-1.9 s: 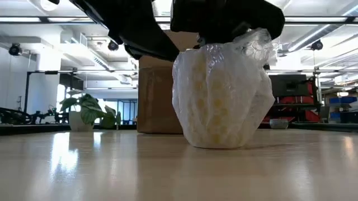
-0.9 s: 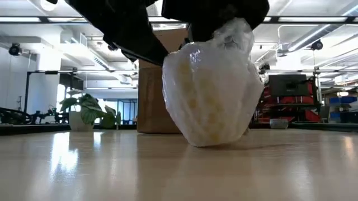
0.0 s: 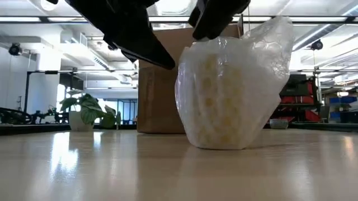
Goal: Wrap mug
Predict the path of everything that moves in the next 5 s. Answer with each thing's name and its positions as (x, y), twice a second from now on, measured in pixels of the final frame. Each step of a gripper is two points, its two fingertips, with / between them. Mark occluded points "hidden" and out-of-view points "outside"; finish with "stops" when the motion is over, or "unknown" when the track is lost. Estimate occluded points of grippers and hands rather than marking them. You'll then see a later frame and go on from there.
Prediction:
yellow-dotted mug: (224, 99) (215, 100) (219, 100) (229, 100) (235, 95) (228, 98) (230, 99) (236, 99) (235, 99) (232, 99) (228, 99)
clear bubble wrap sheet: (230, 88) (222, 89) (224, 89) (232, 89) (238, 88) (231, 90) (234, 90) (240, 89) (239, 91) (235, 94) (230, 95)
left gripper: (174, 65)/(169, 69) (171, 61)/(166, 67) (173, 61)/(168, 67) (175, 62)/(171, 67) (177, 61)/(173, 66) (179, 60)/(175, 65) (179, 60)/(175, 65) (179, 59)/(175, 64) stops
right gripper: (210, 39)/(197, 39) (200, 60)/(185, 56) (212, 62)/(195, 56) (231, 58)/(215, 52) (237, 67)/(226, 64) (221, 53)/(210, 48) (220, 52)/(207, 47) (224, 56)/(209, 51) (226, 60)/(209, 54) (226, 65)/(209, 59) (225, 72)/(210, 66)

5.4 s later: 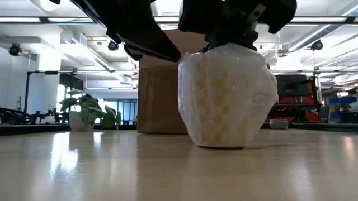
clear bubble wrap sheet: (227, 95) (225, 96) (224, 97) (225, 97) (224, 99) (221, 100) (220, 99) (220, 99) (223, 99) (225, 98) (227, 98)
left gripper: (180, 56)/(176, 61) (180, 56)/(176, 61) (180, 56)/(176, 61) (181, 56)/(176, 61) (181, 56)/(176, 61) (181, 56)/(177, 61) (182, 69)/(177, 74) (181, 70)/(176, 75) (178, 68)/(174, 73) stops
right gripper: (224, 77)/(210, 71) (227, 55)/(209, 47) (232, 49)/(209, 40) (233, 63)/(211, 55) (228, 71)/(210, 64) (228, 77)/(214, 70) (219, 63)/(205, 55) (211, 68)/(199, 61) (217, 74)/(205, 67) (223, 71)/(212, 65) (225, 73)/(215, 68)

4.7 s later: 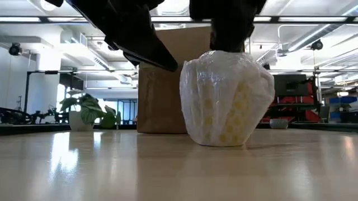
yellow-dotted mug: (225, 100) (229, 100) (238, 100) (238, 100) (238, 100) (238, 99) (224, 76) (202, 39) hidden hidden hidden
clear bubble wrap sheet: (226, 98) (230, 98) (239, 98) (239, 98) (239, 98) (239, 98) (225, 75) (203, 37) hidden hidden hidden
left gripper: (177, 67)/(173, 71) (179, 65)/(174, 70) (181, 65)/(176, 69) (181, 54)/(177, 58) (181, 54)/(176, 59) (178, 54)/(174, 58) (166, 37)/(153, 44) (147, 11)/(121, 21) (141, 3)/(109, 14) (143, 8)/(111, 17) (145, 13)/(112, 20)
right gripper: (226, 67)/(216, 63) (227, 73)/(215, 67) (229, 71)/(216, 65) (242, 36)/(223, 28) (230, 52)/(220, 31) (253, 75)/(214, 51) (228, 61)/(211, 41) (200, 30)/(215, 23) (193, 17)/(213, 13) (200, 16)/(208, 9) (207, 16)/(202, 5)

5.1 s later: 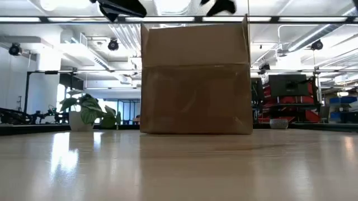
left gripper: (145, 14)/(112, 21) (127, 18)/(98, 31) (109, 21)/(84, 41) (91, 25)/(69, 51) (88, 31)/(66, 59) (86, 37)/(62, 66) (82, 41)/(60, 72) (78, 41)/(65, 74) (92, 55)/(71, 80) (95, 65)/(72, 84) (97, 75)/(73, 89)
right gripper: (208, 16)/(201, 4) (225, 22)/(227, 22) (242, 29)/(253, 40) (260, 35)/(279, 59) (268, 41)/(287, 67) (276, 47)/(296, 76) (282, 52)/(303, 83) stops

